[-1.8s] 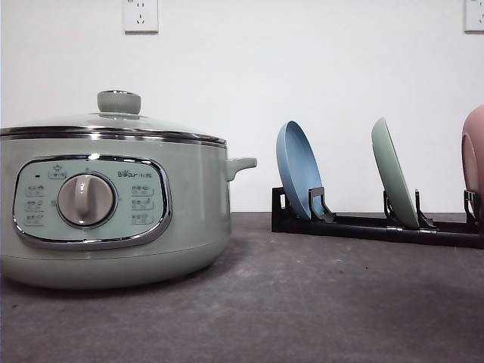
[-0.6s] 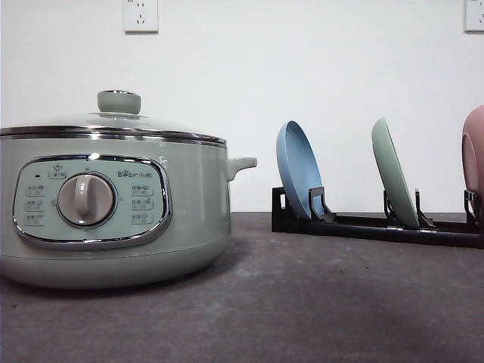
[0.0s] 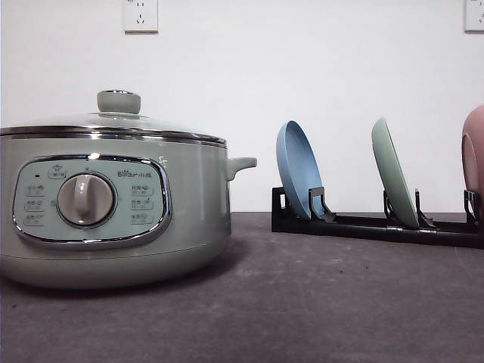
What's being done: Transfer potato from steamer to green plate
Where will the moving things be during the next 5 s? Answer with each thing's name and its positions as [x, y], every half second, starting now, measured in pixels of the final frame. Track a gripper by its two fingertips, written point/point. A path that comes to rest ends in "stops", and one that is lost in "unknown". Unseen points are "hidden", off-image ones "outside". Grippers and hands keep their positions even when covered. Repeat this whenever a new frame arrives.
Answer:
green plate: [394, 173] [394, 173] [394, 173] [394, 173] [394, 173] [394, 173] [393, 167] [387, 137] [382, 108] [382, 43] [393, 67]
right gripper: outside outside outside [420, 0]/[454, 9] [393, 39]/[430, 52] [355, 100]/[396, 117] [357, 123]/[389, 132] [359, 94]/[379, 98] [360, 64]/[369, 64] outside outside

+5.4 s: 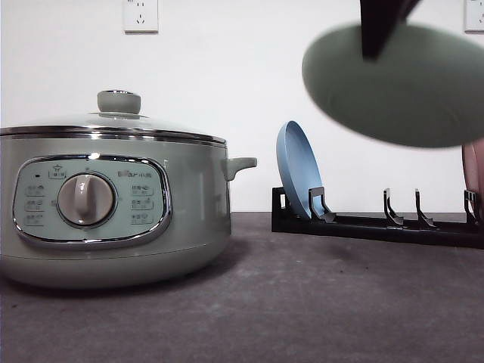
green plate: [402, 85] [392, 192] [378, 261] [376, 273] [374, 287] stops
left gripper: outside outside outside outside outside outside outside outside [58, 27]/[106, 15] [86, 90]/[140, 76] [96, 111]/[150, 102]
right gripper: [370, 59]/[374, 50] [362, 189]/[366, 180] [345, 282]/[349, 271] [320, 226]/[335, 216] [293, 166]/[321, 156] [276, 0]/[301, 2] outside outside outside outside outside

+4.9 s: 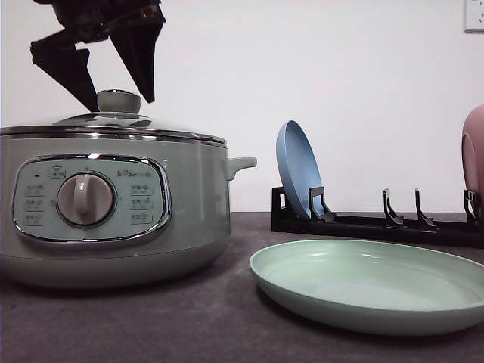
glass steamer lid: [113, 122] [113, 122] [113, 122] [95, 94] [64, 65] [25, 52] [21, 59] stops
left gripper: [96, 111]/[150, 101] [99, 111]/[145, 105] [101, 111]/[140, 108] [78, 77]/[117, 72] [60, 52]/[101, 46] outside outside outside outside outside outside
right gripper: outside outside outside outside outside outside [203, 21]/[244, 30] [130, 85]/[177, 96] [84, 144]/[138, 155] [90, 172]/[147, 177] [92, 188]/[149, 190]

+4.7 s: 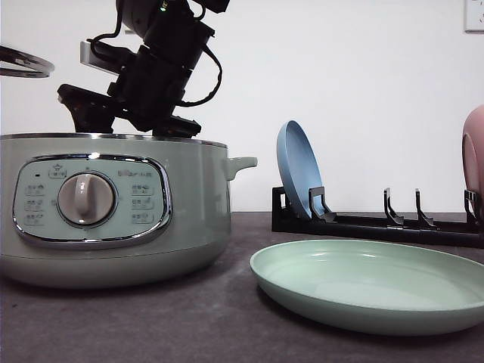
glass steamer lid: [18, 61] [18, 61] [20, 59] [21, 56] [25, 52] [29, 48] [32, 45] [36, 43] [50, 43] [79, 67] [102, 107]
orange-brown potato: hidden hidden hidden [224, 3] [316, 10] [360, 106] [379, 214] [369, 257] [367, 261] stops
left gripper: outside outside outside outside outside outside [0, 11]/[4, 8] [0, 10]/[13, 6] [12, 11]/[43, 7] [51, 38]/[94, 35] [87, 87]/[128, 84]
right gripper: [92, 175]/[150, 179] [92, 199]/[148, 200] [142, 108]/[194, 109] [191, 18]/[239, 18] [289, 7]/[348, 2] [329, 105]/[396, 101] [344, 214]/[415, 212] [332, 255]/[405, 256] [323, 211]/[396, 221] [328, 106]/[395, 124] [348, 48]/[415, 69]

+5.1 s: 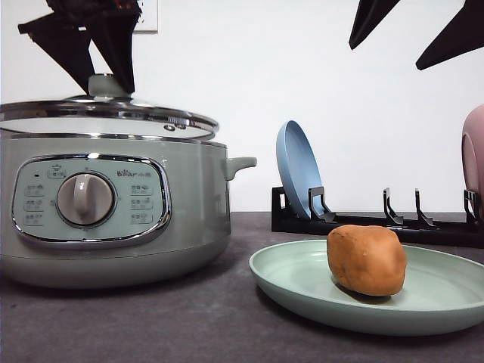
glass steamer lid: [104, 114] [110, 115] [113, 119] stops
left gripper: [91, 95]/[131, 93] [99, 97]/[138, 94] [101, 106]/[140, 104] [102, 107]/[141, 105] [102, 109]/[143, 105] [102, 110]/[145, 105] [101, 112]/[147, 104] [87, 31]/[132, 12] outside outside outside
right gripper: [352, 48]/[418, 68] [352, 48]/[418, 68] [352, 49]/[418, 69] [352, 49]/[418, 69] [353, 51]/[420, 70] [355, 54]/[422, 71] [357, 56]/[424, 73] [346, 62]/[406, 90] [353, 65]/[386, 84] [358, 68]/[370, 79] [359, 69]/[369, 78]

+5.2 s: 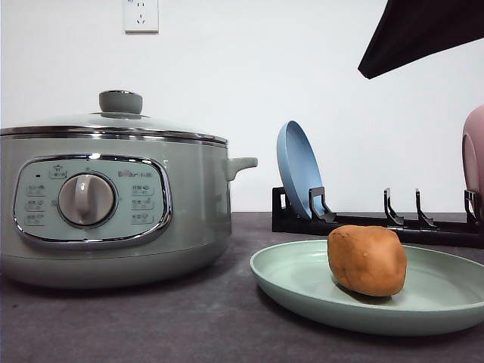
right gripper: [359, 69]/[369, 78] [359, 69]/[369, 78] [359, 69]/[369, 78] [359, 69]/[369, 78] [359, 69]/[369, 78] [359, 69]/[369, 78] [362, 65]/[372, 74] [368, 60]/[377, 69] outside outside outside

